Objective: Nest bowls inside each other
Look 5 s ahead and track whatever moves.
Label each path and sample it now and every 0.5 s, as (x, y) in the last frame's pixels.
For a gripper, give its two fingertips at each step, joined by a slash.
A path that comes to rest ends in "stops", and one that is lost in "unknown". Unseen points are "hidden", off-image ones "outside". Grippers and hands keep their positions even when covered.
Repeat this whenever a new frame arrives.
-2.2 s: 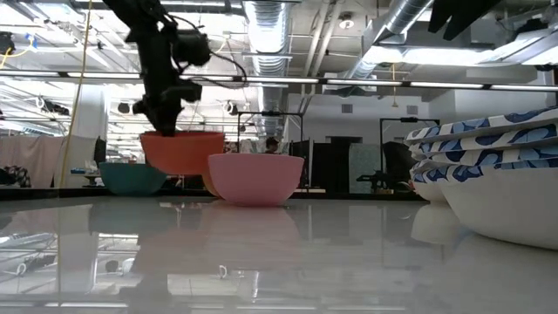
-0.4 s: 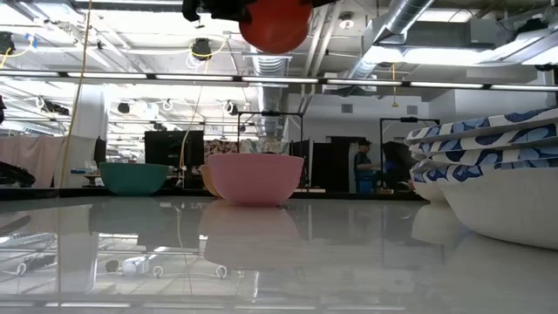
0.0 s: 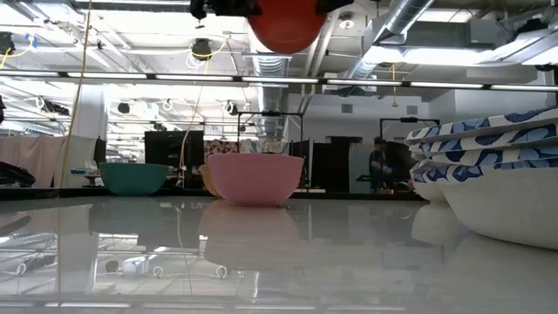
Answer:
red bowl: (287, 19) (287, 35) (323, 57) hidden hidden hidden (493, 0) (508, 24) (528, 61) (531, 82) (535, 103)
robot's left gripper: (255, 15)/(260, 14) (252, 15)/(270, 8) outside outside outside outside (207, 0)/outside (203, 10)/outside stops
robot's right gripper: (308, 16)/(309, 16) (312, 44)/(313, 44) (338, 66)/(338, 67) outside outside outside (473, 3)/(473, 4) (506, 81)/(506, 82) (524, 113)/(524, 114) (523, 147)/(522, 148) (524, 120)/(515, 142)

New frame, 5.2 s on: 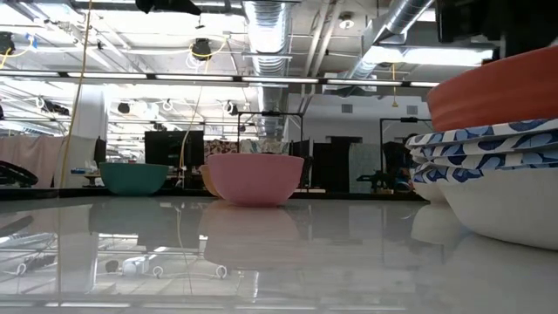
blue bowl: hidden hidden hidden hidden hidden hidden (418, 68) (450, 35) (500, 26) (516, 44) (522, 58)
robot's left gripper: (202, 12)/outside (201, 14)/outside (200, 14)/outside (198, 18)/(211, 1) (198, 18)/(211, 1) (197, 21)/(211, 5) (197, 22)/(211, 6) (195, 22)/(210, 8) stops
robot's right gripper: (502, 80)/(495, 115) (497, 131)/(502, 134) (469, 156)/(475, 152) (450, 160)/(460, 156) (466, 176)/(474, 171) (471, 173)/(472, 173) (435, 95)/(435, 95) outside outside outside outside

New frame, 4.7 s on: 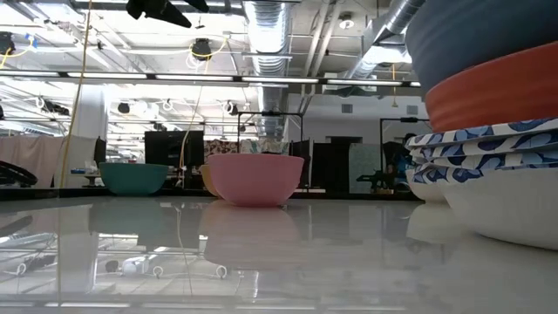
blue bowl: (514, 51) (528, 62) (541, 74) (541, 75) (541, 75) (540, 77) (538, 81) stops
robot's left gripper: (192, 25)/(208, 11) (192, 25)/(208, 11) (192, 25)/(208, 11) (192, 25)/(208, 11) (192, 25)/(208, 11) (192, 25)/(207, 12) (191, 26)/(207, 12) (192, 26)/(208, 12) (193, 40)/(206, 21) (192, 44)/(204, 23) (187, 49)/(200, 28)
robot's right gripper: outside outside outside outside outside outside outside outside (430, 52)/(432, 54) (409, 92)/(419, 91) (409, 150)/(419, 149)

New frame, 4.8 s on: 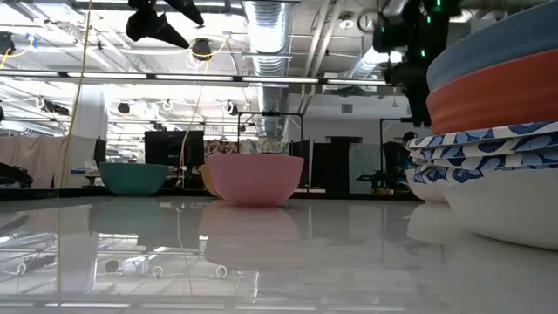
red bowl: (536, 113) (536, 113) (536, 113) (536, 113) (536, 113) (534, 110) (529, 101) (535, 115) stops
blue bowl: (536, 84) (536, 84) (536, 84) (536, 84) (536, 84) (534, 81) (528, 74) (535, 85) stops
plain white bowl: (449, 179) (449, 179) (449, 177) (451, 147) (457, 75) (472, 21) (511, 33) (516, 28) (527, 36) (533, 45) (536, 48)
robot's left gripper: (189, 46)/(202, 25) (187, 49)/(200, 28) (185, 50)/(200, 30) (185, 51)/(200, 32) (183, 60)/(199, 41) stops
robot's right gripper: (408, 131)/(417, 131) (409, 167)/(421, 166) (422, 187)/(425, 186) (402, 153)/(402, 153) (388, 29)/(388, 29) outside outside outside outside outside outside

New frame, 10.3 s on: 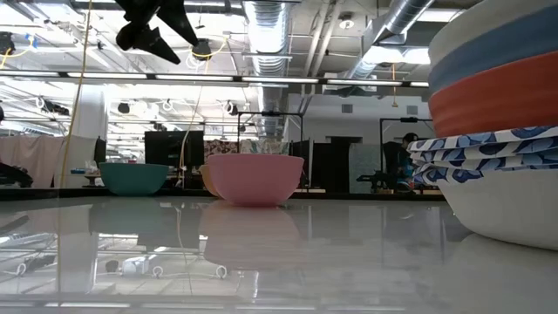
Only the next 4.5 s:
pink bowl: (255, 179) (255, 179) (255, 179) (255, 179) (256, 179) (318, 79) (394, 0) (503, 0) (513, 6) (521, 12)
robot's left gripper: (181, 61)/(197, 45) (183, 61)/(198, 41) (179, 45)/(191, 19) (173, 47)/(185, 23) (172, 48)/(185, 25) (171, 49)/(184, 27) (169, 51)/(182, 29) (169, 52)/(182, 30) (172, 56)/(186, 36) (173, 57)/(186, 37)
robot's right gripper: outside outside (289, 70)/(304, 82) (277, 149)/(298, 154) (290, 170)/(300, 172) (297, 127)/(298, 128) outside outside (554, 3)/(554, 4) outside

